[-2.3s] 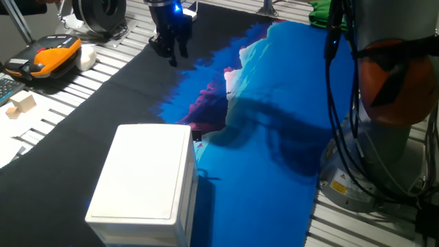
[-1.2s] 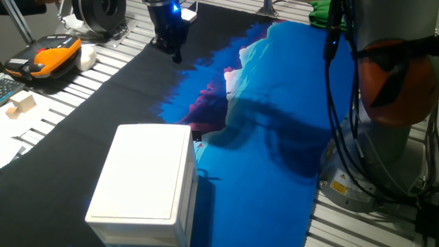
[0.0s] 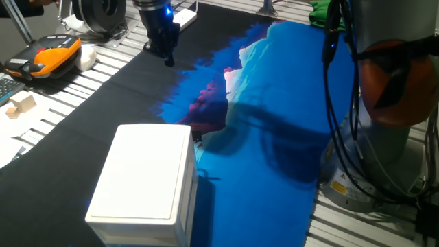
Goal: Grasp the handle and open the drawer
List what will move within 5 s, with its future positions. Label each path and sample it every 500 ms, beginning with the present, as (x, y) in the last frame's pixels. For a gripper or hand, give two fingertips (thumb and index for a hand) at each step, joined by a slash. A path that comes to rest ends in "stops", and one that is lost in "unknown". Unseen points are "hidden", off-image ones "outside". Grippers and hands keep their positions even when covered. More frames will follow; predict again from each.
operator's hand: outside outside outside outside (53, 2)/(56, 3) (52, 4)/(56, 6) (52, 6)/(56, 8) (51, 7)/(56, 9) stops
gripper: (170, 64)/(170, 64) (170, 64)/(170, 64) (170, 64)/(170, 64) (169, 65)/(169, 65) (166, 71)/(166, 71) (164, 80)/(164, 80) (163, 86)/(163, 86) (162, 94)/(162, 94) (161, 96)/(161, 96) (159, 99)/(159, 99) (159, 101)/(159, 101)

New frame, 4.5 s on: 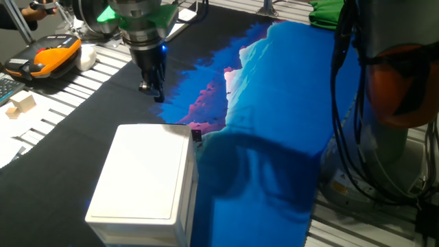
gripper: (159, 99)/(159, 99) (159, 101)/(159, 101) (157, 104)/(157, 104) (154, 106)/(154, 106) (152, 109)/(152, 109) (150, 113)/(150, 113) (149, 114)/(149, 114) (147, 116)/(147, 116) stops

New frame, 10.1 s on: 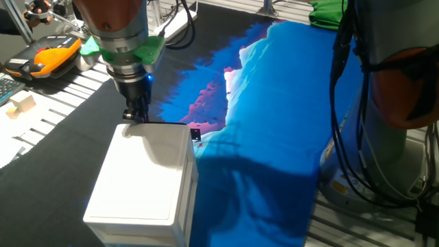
white plastic drawer with black handle: (145, 178) (145, 175) (145, 173) (145, 171) (145, 168) (145, 166) (145, 164) (146, 161) (146, 159) (147, 156) (148, 154)
gripper: (143, 123)/(144, 121) (144, 122)/(145, 120) (145, 120)/(146, 118) (145, 119)/(146, 117) (146, 116)/(146, 114) (146, 114)/(147, 112) (146, 112)/(147, 110) (146, 110)/(147, 108) (147, 108)/(148, 106) (149, 105)/(149, 103) (149, 104)/(150, 102)

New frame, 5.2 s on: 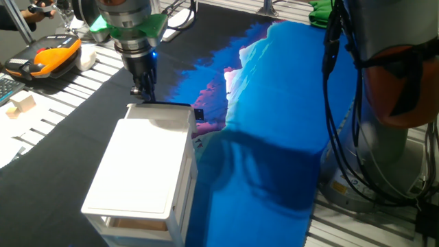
white plastic drawer with black handle: (148, 153) (149, 152) (149, 150) (150, 149) (150, 148) (150, 146) (150, 144) (151, 141) (152, 139) (153, 136) (154, 134)
gripper: (150, 103)/(151, 101) (151, 99)/(152, 98) (152, 100)/(153, 99) (153, 100)/(154, 98) (153, 99)/(153, 97) (153, 96)/(154, 94) (153, 94)/(154, 93) (154, 94)/(155, 92) (155, 91)/(155, 89) (155, 89)/(156, 87) (156, 87)/(157, 85)

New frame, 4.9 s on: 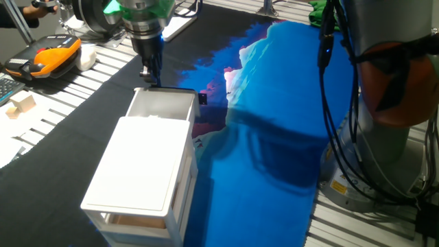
white plastic drawer with black handle: (154, 134) (155, 133) (155, 131) (156, 129) (156, 128) (158, 126) (158, 124) (159, 124) (160, 123) stops
gripper: (156, 87)/(156, 86) (157, 86)/(157, 85) (158, 85)/(158, 83) (158, 84)/(159, 83) (159, 82)/(160, 81) (160, 80)/(161, 79) (161, 79)/(161, 78) (161, 78)/(162, 77) (162, 77)/(162, 76) stops

